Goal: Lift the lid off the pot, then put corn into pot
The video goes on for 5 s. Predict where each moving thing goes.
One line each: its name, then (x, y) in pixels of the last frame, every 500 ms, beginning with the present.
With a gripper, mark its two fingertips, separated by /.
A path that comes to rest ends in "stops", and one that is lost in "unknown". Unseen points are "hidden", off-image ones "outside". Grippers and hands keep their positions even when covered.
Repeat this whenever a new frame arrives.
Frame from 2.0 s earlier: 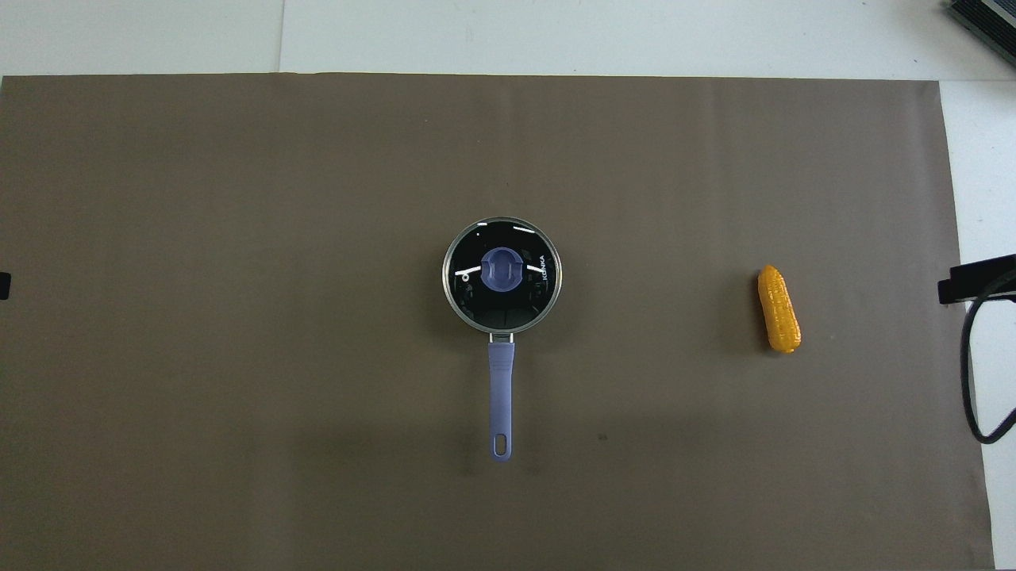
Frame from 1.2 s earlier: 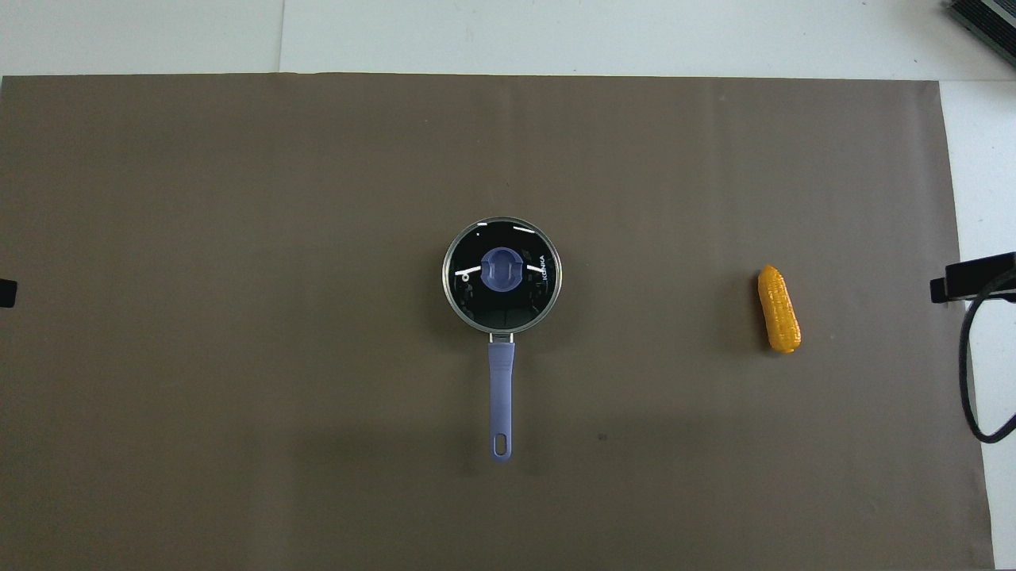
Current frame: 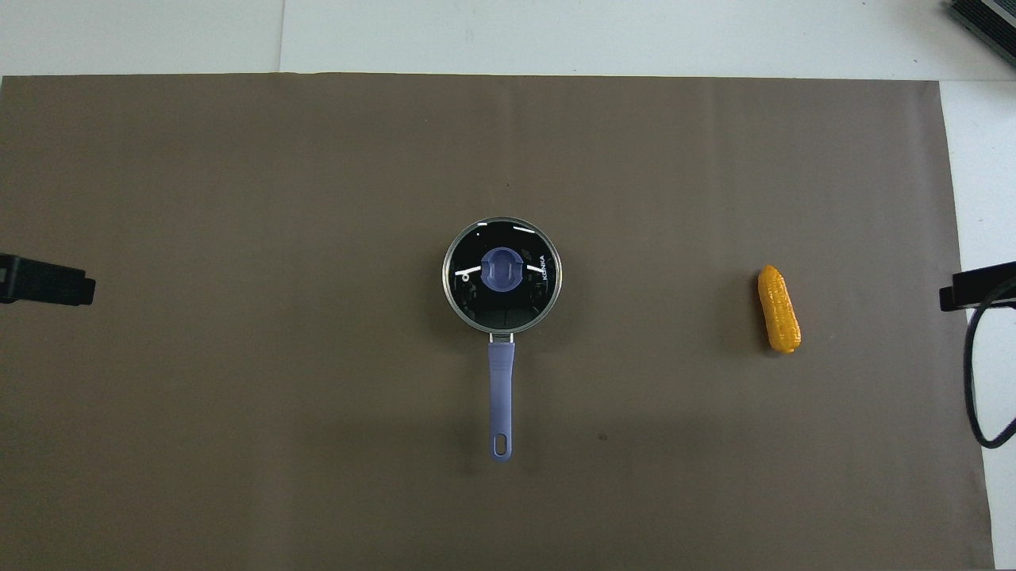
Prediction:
glass lid with blue knob: (502, 274) (502, 274) (502, 274) (502, 274) (502, 274) (502, 274) (503, 274) (503, 273) (496, 274) (426, 276) (304, 268)
yellow corn cob: (778, 309) (778, 309) (778, 309) (778, 309) (778, 309) (780, 307) (781, 296) (816, 278) (854, 281) (813, 279) (707, 277)
robot's left gripper: (76, 291)/outside (315, 287)/(227, 274) (445, 272)/(372, 266) (517, 263)/(451, 262) (532, 259)/(470, 259) (524, 260)/(478, 262) (524, 266)/(479, 269) (520, 266)/(481, 268) (512, 268)/(470, 271) (437, 260)/(395, 263) (312, 255)/(272, 254)
robot's right gripper: outside/(948, 300) (934, 280)/(858, 278) (829, 285)/(767, 286) (801, 300)/(746, 308) (804, 308)/(755, 317) (787, 313)/(764, 317) (783, 305)/(760, 308) (823, 284)/(797, 285) (864, 289)/(834, 289) (818, 288)/(789, 287) (709, 287)/(681, 281)

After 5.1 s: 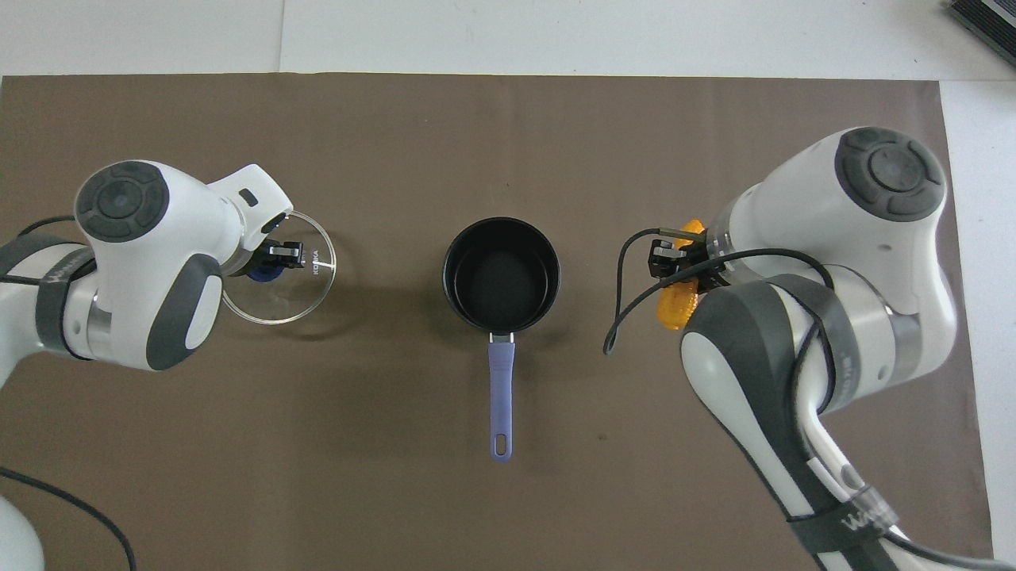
glass lid with blue knob: (278, 266) (191, 271) (196, 272) stops
yellow corn cob: (684, 276) (549, 256) (500, 262) (501, 269) (503, 275) (505, 276) (505, 278) (505, 277) (482, 273) stops
robot's left gripper: (284, 260)/(244, 257) (197, 267)/(158, 259) (202, 267)/(166, 259) (206, 269)/(170, 261) (212, 258)/(154, 244) (142, 246)/(66, 228) (81, 246)/outside (45, 252)/outside (45, 247)/outside (48, 245)/outside (57, 247)/outside
robot's right gripper: (687, 286)/(659, 279) (558, 263)/(534, 251) (495, 264)/(472, 253) (503, 271)/(480, 260) (509, 282)/(487, 271) (511, 283)/(489, 272) (513, 285)/(491, 275) (513, 285)/(491, 274) (529, 289)/(476, 264) (574, 262)/(515, 234) (702, 233)/(631, 211)

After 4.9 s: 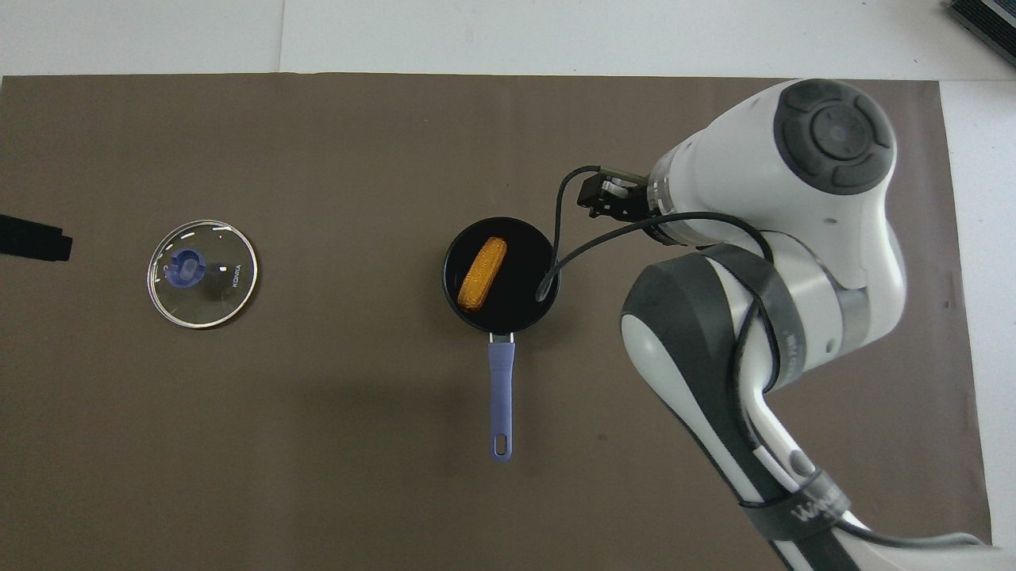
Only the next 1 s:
robot's right gripper: (661, 236)/(595, 210) (850, 246)/(771, 235) (973, 285)/(885, 274)

